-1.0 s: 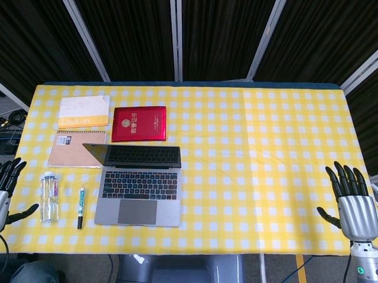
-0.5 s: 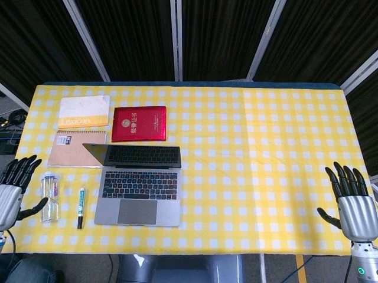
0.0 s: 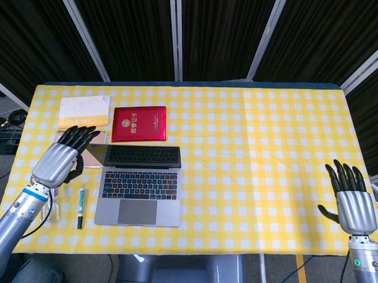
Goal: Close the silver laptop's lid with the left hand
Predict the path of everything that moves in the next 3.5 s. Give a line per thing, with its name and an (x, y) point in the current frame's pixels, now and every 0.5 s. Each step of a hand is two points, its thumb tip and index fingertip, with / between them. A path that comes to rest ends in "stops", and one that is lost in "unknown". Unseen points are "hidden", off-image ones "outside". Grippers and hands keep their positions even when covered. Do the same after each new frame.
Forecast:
silver laptop: (138, 186) (138, 186) (138, 192) (138, 196) stops
left robot hand: (79, 156)/(99, 132) (100, 145)/(120, 136) (102, 157)/(120, 154) (104, 175)/(123, 177) (110, 193)/(126, 197) (117, 205)/(132, 210) (121, 209)/(134, 215) (119, 199)/(137, 200)

